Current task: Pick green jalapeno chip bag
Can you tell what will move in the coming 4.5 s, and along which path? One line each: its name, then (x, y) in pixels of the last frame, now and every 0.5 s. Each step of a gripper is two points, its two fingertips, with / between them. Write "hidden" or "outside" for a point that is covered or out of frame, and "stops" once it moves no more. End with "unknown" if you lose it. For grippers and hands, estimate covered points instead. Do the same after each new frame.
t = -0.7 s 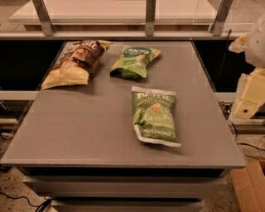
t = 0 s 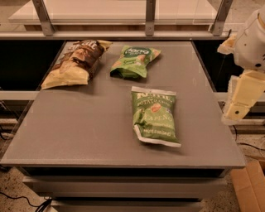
green jalapeno chip bag: (155, 117) (155, 117) (155, 117) (155, 117) (154, 116) (152, 116) (150, 115) (148, 114) (150, 106) (152, 99)
robot gripper with yellow fingers: (227, 123)/(219, 50) (210, 130)/(197, 62) (192, 137)/(175, 73) (177, 142)/(158, 82) (167, 142)/(152, 91) (160, 139)/(149, 100) (158, 133)/(151, 106) (157, 130)/(152, 110) (159, 119)/(154, 100) (161, 108)/(156, 89)

